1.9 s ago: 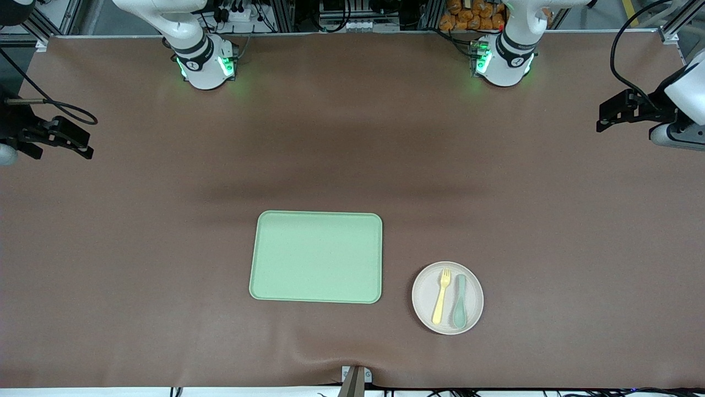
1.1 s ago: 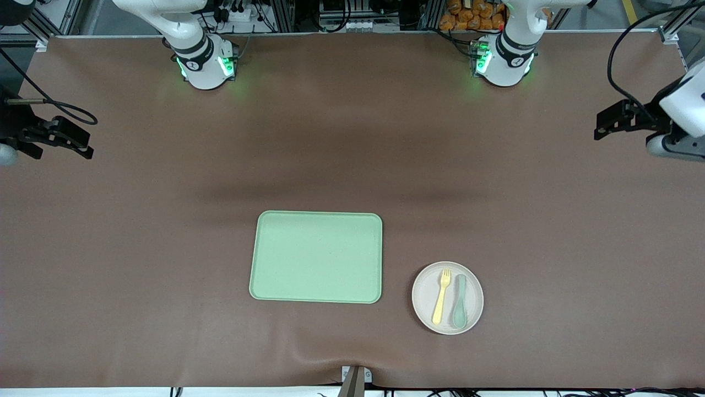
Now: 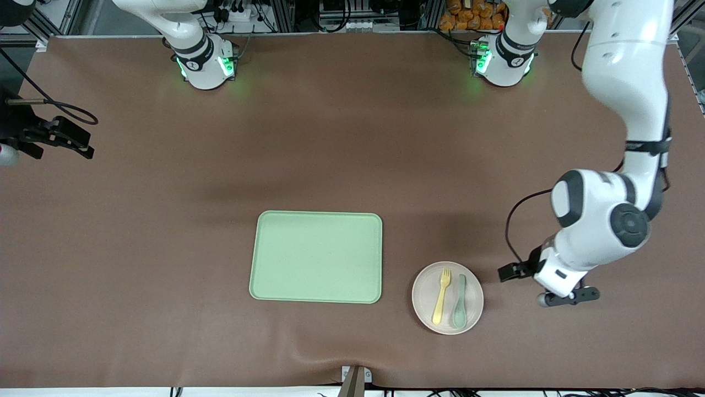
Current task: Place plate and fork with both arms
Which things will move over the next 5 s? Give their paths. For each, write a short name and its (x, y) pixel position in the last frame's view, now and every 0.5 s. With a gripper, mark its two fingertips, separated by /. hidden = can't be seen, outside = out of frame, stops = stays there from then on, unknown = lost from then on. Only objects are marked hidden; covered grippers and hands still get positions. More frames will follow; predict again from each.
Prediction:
round beige plate: (447, 298) (447, 298) (447, 298) (449, 298) (450, 299) (454, 299) (425, 284) (363, 261) (338, 261) (328, 257) (324, 255)
yellow fork: (442, 296) (442, 296) (442, 296) (443, 296) (445, 297) (448, 298) (419, 283) (358, 259) (334, 259) (325, 256) (321, 255)
grey-green spoon: (459, 301) (459, 301) (459, 301) (461, 302) (464, 302) (469, 301) (441, 286) (377, 264) (352, 263) (340, 260) (337, 258)
robot's left gripper: (501, 280)/(532, 275) (475, 300)/(503, 295) (469, 298)/(496, 293) (468, 299)/(493, 294) (478, 302)/(484, 301) (487, 299)/(489, 299) (468, 284)/(469, 284) (391, 258)/(393, 258) (370, 264)/(371, 264) (357, 258)/(359, 258) (353, 257)/(354, 257)
robot's right gripper: (43, 155)/(90, 154) (44, 154)/(91, 154) (44, 154)/(91, 154) (45, 153)/(91, 153) (45, 153)/(91, 153) (45, 153)/(91, 153) (44, 153)/(91, 153) (37, 153)/(83, 154) (42, 158)/(87, 159) (50, 164)/(94, 165) (80, 192)/(122, 191)

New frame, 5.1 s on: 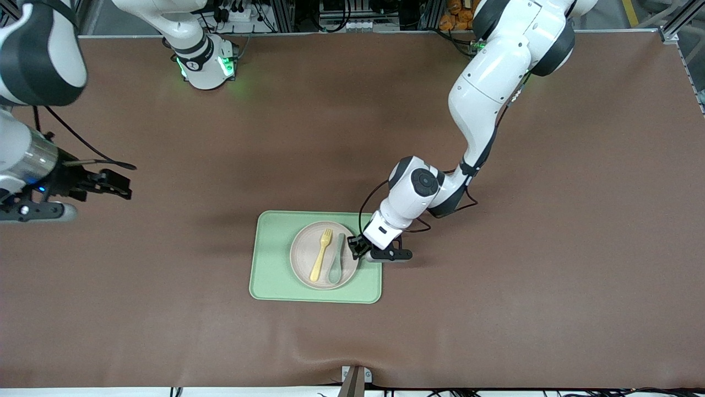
yellow fork: (321, 255) (323, 256) (323, 256) (323, 256) (323, 256) (323, 256) (323, 256) (323, 256) (323, 256) (321, 257) (303, 258)
robot's left gripper: (353, 257)/(355, 257) (346, 263)/(363, 261) (361, 279)/(389, 275) (441, 281)/(470, 271) (535, 258)/(570, 250) (598, 201)/(640, 199) (610, 162)/(657, 163) (613, 147)/(661, 151) (605, 135)/(654, 141) (580, 132)/(629, 135) (580, 135)/(628, 136)
robot's right gripper: (87, 197)/(128, 195) (130, 213)/(168, 213) (188, 224)/(223, 232) (250, 247)/(281, 257) (293, 247)/(319, 253) (303, 252)/(323, 256) (307, 254)/(324, 258) (313, 253)/(326, 256) (316, 252)/(327, 254) (317, 253)/(321, 254) (293, 260)/(298, 261)

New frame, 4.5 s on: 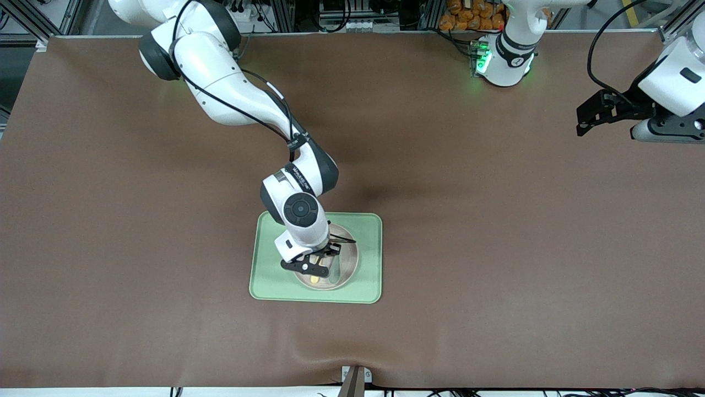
yellow fork: (322, 257) (303, 258) (285, 259) stops
robot's left gripper: (580, 133)/(629, 135) (580, 135)/(628, 136) (584, 144)/(631, 144) (581, 148)/(628, 148) (581, 149)/(628, 149) (581, 149)/(628, 149) (580, 151)/(627, 151) (584, 155)/(631, 154) stops
robot's right gripper: (317, 253)/(322, 254) (294, 260)/(299, 261) (270, 260)/(275, 261) (275, 258)/(280, 258) (271, 255)/(283, 256) (244, 257)/(275, 259) (180, 254)/(215, 259) (120, 210)/(161, 218) (59, 166)/(102, 172) (70, 147)/(112, 151) (52, 146)/(96, 150)

